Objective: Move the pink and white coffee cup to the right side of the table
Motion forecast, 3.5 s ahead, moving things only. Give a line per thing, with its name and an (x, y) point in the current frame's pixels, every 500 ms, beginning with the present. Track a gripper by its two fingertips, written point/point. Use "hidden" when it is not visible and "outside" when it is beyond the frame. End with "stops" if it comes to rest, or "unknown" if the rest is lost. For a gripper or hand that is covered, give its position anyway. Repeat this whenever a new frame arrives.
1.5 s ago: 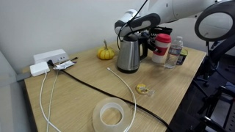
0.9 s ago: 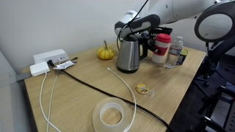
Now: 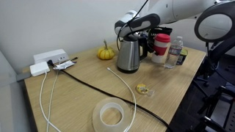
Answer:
gripper: (159, 50)/(159, 54) (158, 50)/(158, 54) (157, 51)/(155, 54) (153, 49)/(152, 52) (150, 47)/(149, 50) (149, 46)/(150, 48) (150, 45)/(150, 48) (148, 43)/(148, 45)

